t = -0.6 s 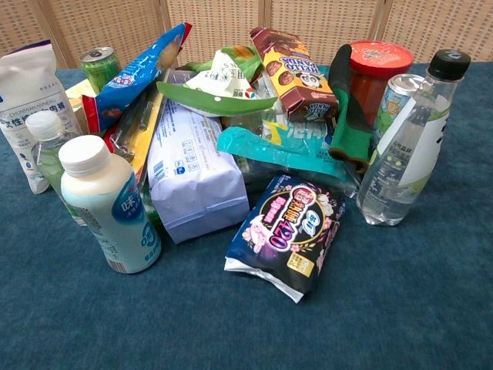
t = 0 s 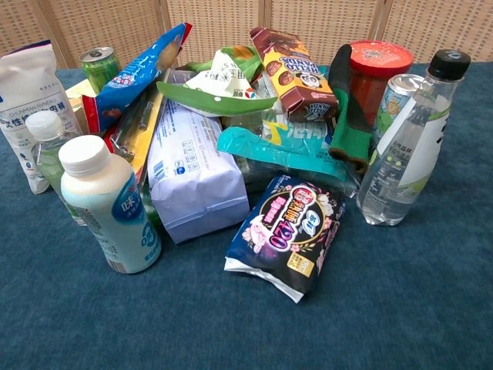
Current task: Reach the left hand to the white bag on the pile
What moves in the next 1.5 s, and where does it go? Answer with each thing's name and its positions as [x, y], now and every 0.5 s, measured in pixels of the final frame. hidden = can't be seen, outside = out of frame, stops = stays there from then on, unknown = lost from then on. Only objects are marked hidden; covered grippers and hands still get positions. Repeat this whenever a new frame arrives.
white bag with blue print: [38, 116] [38, 116] [51, 118] [34, 79]

